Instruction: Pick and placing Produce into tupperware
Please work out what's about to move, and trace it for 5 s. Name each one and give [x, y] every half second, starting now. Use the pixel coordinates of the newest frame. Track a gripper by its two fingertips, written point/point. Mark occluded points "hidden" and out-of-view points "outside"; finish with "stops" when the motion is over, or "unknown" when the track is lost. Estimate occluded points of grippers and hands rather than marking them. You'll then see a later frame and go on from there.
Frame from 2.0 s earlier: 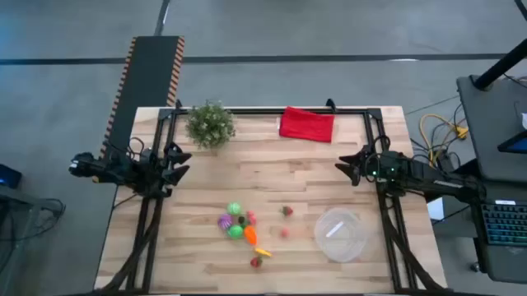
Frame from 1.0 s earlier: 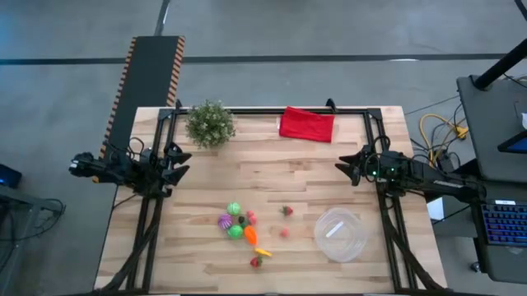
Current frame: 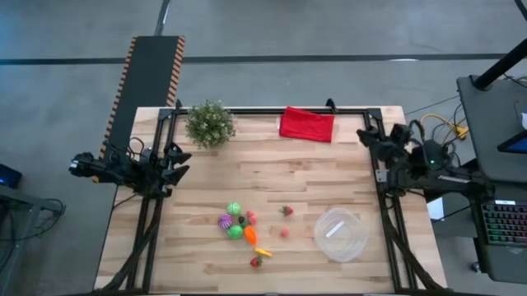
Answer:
clear plastic container: [341, 235] [341, 235] [341, 235] [341, 235] [341, 235] [341, 235] [341, 235] [341, 235] [332, 227] [318, 202] [305, 172]
robot's right gripper: [363, 137]/[355, 131] [359, 97]/[361, 92] [367, 132]/[377, 129] [351, 177]/[358, 168] [349, 207]/[351, 194] [342, 214]/[345, 203] [344, 214]/[347, 202] [336, 218]/[337, 206] [332, 208]/[333, 203] [329, 184]/[329, 183] [316, 158]/[317, 156]

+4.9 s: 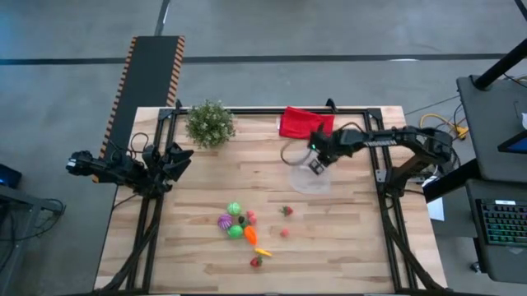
clear plastic container: [310, 173] [284, 171] [277, 175] stops
robot's right gripper: [322, 161]/[323, 160] [295, 159]/[296, 158] [287, 160]/[288, 159] [287, 161]/[292, 156] [289, 175]/[292, 164] [292, 208]/[295, 195] [288, 219]/[292, 204] [286, 220]/[289, 206] [286, 211]/[288, 203] [285, 210]/[287, 203] [282, 181]/[286, 175]

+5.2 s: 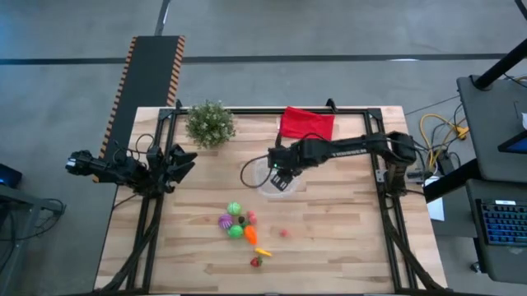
robot's right gripper: [284, 175]/[288, 170] [284, 183]/[290, 177] [282, 204]/[287, 192] [285, 231]/[287, 216] [285, 241]/[287, 226] [282, 240]/[285, 228] [283, 236]/[284, 231] [280, 212]/[282, 207] [287, 173]/[291, 170] [285, 179]/[288, 175] [284, 181]/[287, 174]

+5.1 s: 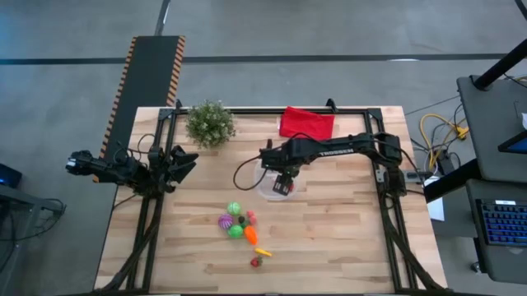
robot's right gripper: [284, 181]/[287, 174] [276, 204]/[278, 193] [274, 235]/[274, 224] [268, 252]/[268, 242] [262, 260]/[262, 250] [262, 257]/[264, 248] [262, 252]/[264, 247] [264, 250]/[264, 250] [268, 224]/[268, 224] [273, 187]/[273, 187] [284, 173]/[284, 173]

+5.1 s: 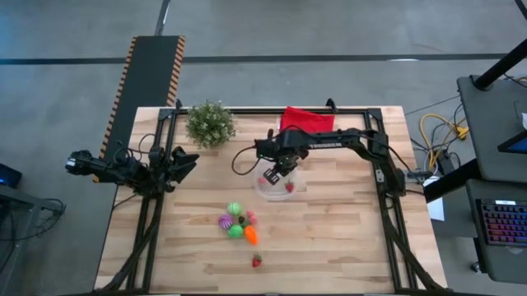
robot's left gripper: [198, 157]/[195, 163] [198, 156]/[195, 162] [198, 156]/[195, 162] [194, 150]/[191, 156] [208, 177]/[207, 184] [210, 193]/[208, 203] [218, 198]/[216, 209] [221, 214]/[221, 225] [221, 215]/[222, 225] [219, 215]/[222, 225] [222, 207]/[222, 222]
robot's right gripper: [284, 173]/[284, 173] [283, 174]/[288, 169] [275, 205]/[276, 195] [276, 209]/[278, 200] [270, 180]/[276, 172] [284, 170]/[291, 161] [311, 145]/[320, 138] [325, 139]/[334, 131] [330, 136]/[339, 128] stops

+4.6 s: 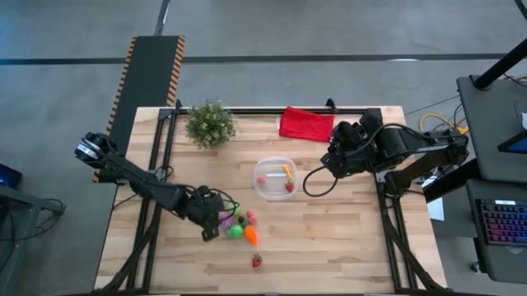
purple striped cabbage: [225, 221] [225, 221] [226, 221] [227, 222] [227, 221] [226, 220] [225, 220] [225, 220] [226, 215] [247, 179] [266, 174]
robot's left gripper: [219, 213]/[222, 224] [222, 210]/[222, 225] [226, 216]/[225, 229] [228, 218]/[228, 231] [228, 219]/[229, 232] [226, 216]/[226, 229] [226, 215]/[226, 228] [226, 215]/[227, 228] [230, 207]/[232, 220] [247, 170]/[249, 182] [271, 165]/[274, 176]
robot's right gripper: [330, 138]/[339, 129] [330, 138]/[340, 129] [336, 137]/[345, 129] [340, 138]/[349, 130] [340, 138]/[349, 130] [339, 139]/[348, 131] [339, 139]/[348, 132] [339, 139]/[348, 132] [339, 139]/[348, 131] [339, 139]/[348, 131] [343, 138]/[353, 130]

